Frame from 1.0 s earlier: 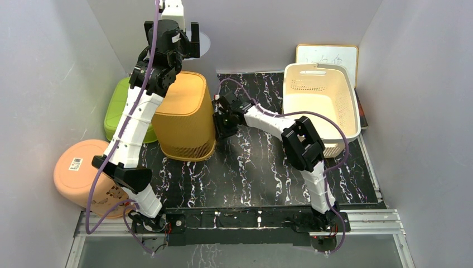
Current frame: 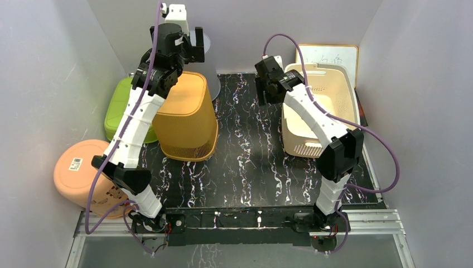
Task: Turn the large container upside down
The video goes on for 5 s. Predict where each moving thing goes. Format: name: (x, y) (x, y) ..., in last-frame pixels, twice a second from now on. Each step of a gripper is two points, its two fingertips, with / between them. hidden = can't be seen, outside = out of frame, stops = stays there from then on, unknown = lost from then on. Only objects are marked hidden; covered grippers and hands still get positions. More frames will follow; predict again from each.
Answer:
large cream perforated basket: (321, 109) (321, 109) (318, 109) (283, 99) (244, 105) (261, 107) (256, 107) (248, 107) (251, 110) (259, 108) (262, 107)
robot's left gripper: (171, 46)/(199, 47) (170, 47)/(199, 47) (170, 47)/(198, 48) (156, 43)/(187, 42) (149, 39)/(181, 38) (149, 39)/(181, 38) (150, 39)/(181, 39) (150, 39)/(182, 39) (152, 39)/(184, 39) (152, 39)/(183, 39) (156, 42)/(187, 42)
robot's right gripper: (268, 101)/(287, 98) (282, 118)/(298, 116) (283, 116)/(285, 116) (260, 102)/(262, 103) (250, 98)/(251, 100) (271, 102)/(272, 104) (266, 101)/(266, 102) (263, 97)/(262, 98) (269, 107)/(268, 109) (292, 119)/(290, 121) (295, 115)/(294, 119)

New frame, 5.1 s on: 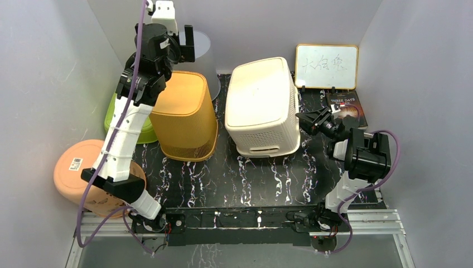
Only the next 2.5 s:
robot's left gripper: (158, 43)/(188, 44) (165, 47)/(194, 48) (174, 50)/(202, 52) (181, 62)/(207, 65) stops
robot's right gripper: (296, 114)/(295, 118) (303, 119)/(306, 125) (312, 89)/(323, 101) (259, 73)/(281, 76) (253, 76)/(277, 73) (253, 76)/(278, 72)

